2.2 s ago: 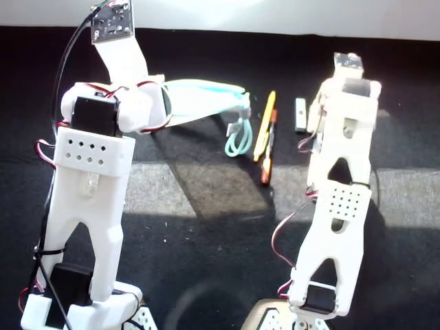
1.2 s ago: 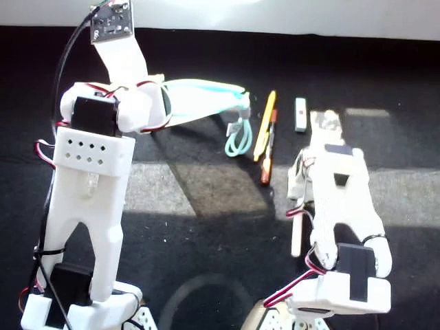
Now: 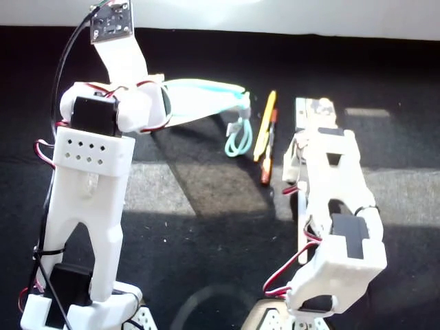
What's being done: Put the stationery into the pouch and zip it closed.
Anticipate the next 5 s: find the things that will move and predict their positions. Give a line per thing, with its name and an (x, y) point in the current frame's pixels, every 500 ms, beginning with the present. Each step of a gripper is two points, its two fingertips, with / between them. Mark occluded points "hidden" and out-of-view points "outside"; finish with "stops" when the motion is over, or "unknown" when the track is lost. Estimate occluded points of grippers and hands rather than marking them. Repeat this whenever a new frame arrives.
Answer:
pale pink pen: (302, 216) (302, 216) (302, 216) (305, 205) (311, 145) (285, 84) (263, 70) (237, 49) (211, 48) (199, 59) (197, 81)
right gripper: (299, 181)/(307, 181) (300, 181)/(307, 181) (300, 181)/(308, 181) (304, 168)/(312, 169) (313, 103)/(324, 104) (286, 34)/(304, 34) (267, 19)/(285, 21) (240, 5)/(258, 6) (212, 3)/(229, 4) (199, 13)/(216, 13) (188, 45)/(206, 42)

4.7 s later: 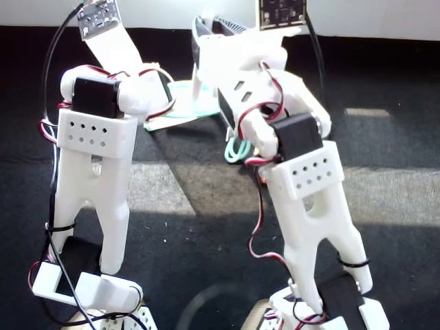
pale pink pen: (197, 63) (197, 93) hidden hidden hidden hidden hidden hidden hidden hidden hidden
yellow pen: (265, 126) (265, 126) hidden (265, 126) (265, 126) (265, 126) (265, 126) (265, 126) (265, 126) (272, 126) (265, 112)
red pen: (269, 147) hidden hidden (269, 147) (269, 147) (269, 147) (269, 147) (269, 147) (269, 147) (279, 152) (283, 153)
left gripper: (153, 100)/(150, 92) (151, 96)/(148, 88) (148, 96)/(144, 87) (140, 98)/(135, 90) stops
right gripper: (197, 18)/(215, 18) (183, 63)/(200, 58) (195, 78)/(220, 78) (294, 47)/(320, 54) (287, 103)/(309, 107) (265, 107)/(286, 108) (263, 108)/(283, 110) (264, 107)/(282, 111) (265, 109)/(276, 110) (269, 112)/(277, 111) (260, 90)/(270, 88)

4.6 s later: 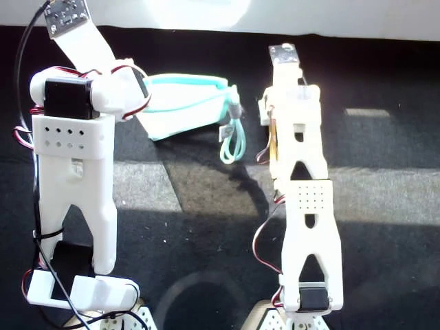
yellow pen: (274, 126) (263, 109) (253, 91) (242, 74) (198, 48) (170, 37) (168, 45) (173, 52) (177, 60) (179, 64) (175, 63)
right gripper: (270, 112)/(278, 111) (257, 84)/(268, 82) (245, 57)/(259, 53) (232, 29)/(250, 23) (186, 11)/(203, 9) (157, 1)/(174, 0) (153, 2)/(171, 0) (157, 11)/(174, 5) (161, 24)/(177, 17) (165, 35)/(182, 28) (163, 34)/(179, 27)

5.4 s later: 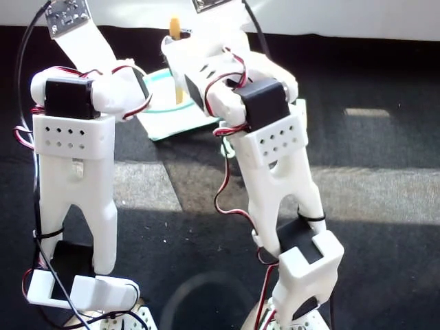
red pen: hidden hidden hidden (285, 155) (285, 155) (287, 154) (290, 153) (283, 127) (272, 88) (242, 42) (197, 31)
white rectangular eraser: (300, 115) (300, 115) (300, 115) hidden hidden hidden (344, 128) hidden hidden hidden (344, 128)
right gripper: (166, 39)/(182, 31) (172, 59)/(189, 53) (184, 77)/(202, 72) (267, 65)/(289, 66) (283, 113)/(303, 115) (287, 122)/(302, 124) (290, 124)/(300, 125) (281, 93)/(292, 94) (266, 46)/(281, 45) (234, 9)/(252, 8) (186, 0)/(203, 0)

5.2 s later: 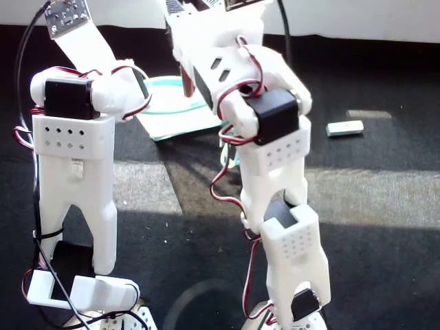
white pouch with teal trim: (184, 107) (185, 108) (186, 109) (183, 109) (177, 122) (173, 127) stops
red pen: (183, 34) (177, 55) (178, 55) (179, 53) (179, 64) hidden hidden hidden hidden hidden hidden
left gripper: (137, 99)/(133, 91) (138, 99)/(134, 91) (139, 98)/(135, 90) (138, 96)/(134, 88) (136, 99)/(132, 91) (130, 103)/(126, 96) (125, 107)/(120, 99) stops
right gripper: (170, 0)/(187, 0) (161, 14)/(177, 10) (157, 19)/(174, 13) (153, 9)/(169, 3) (155, 26)/(171, 19) (148, 46)/(171, 38) (213, 37)/(241, 33) (326, 43)/(352, 51) (344, 109)/(358, 123) (350, 119)/(358, 137) (346, 118)/(356, 135)

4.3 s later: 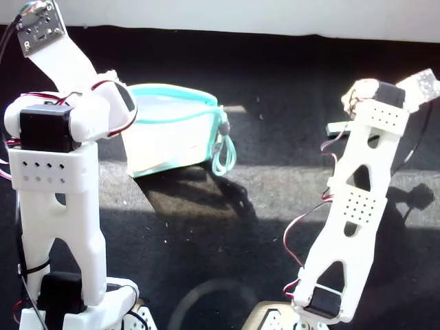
white rectangular eraser: (344, 128) (341, 127) (337, 127) (335, 126) (334, 126) (333, 131) (334, 134) (335, 135) (336, 134) (336, 132) (338, 106)
right gripper: (351, 119)/(360, 138) (347, 118)/(357, 136) (343, 118)/(354, 134) (339, 116)/(352, 131) (336, 113)/(351, 128) (333, 120)/(348, 133) (337, 125)/(347, 136) (340, 125)/(347, 135) (340, 124)/(348, 134) (340, 121)/(348, 131) (340, 94)/(350, 103)

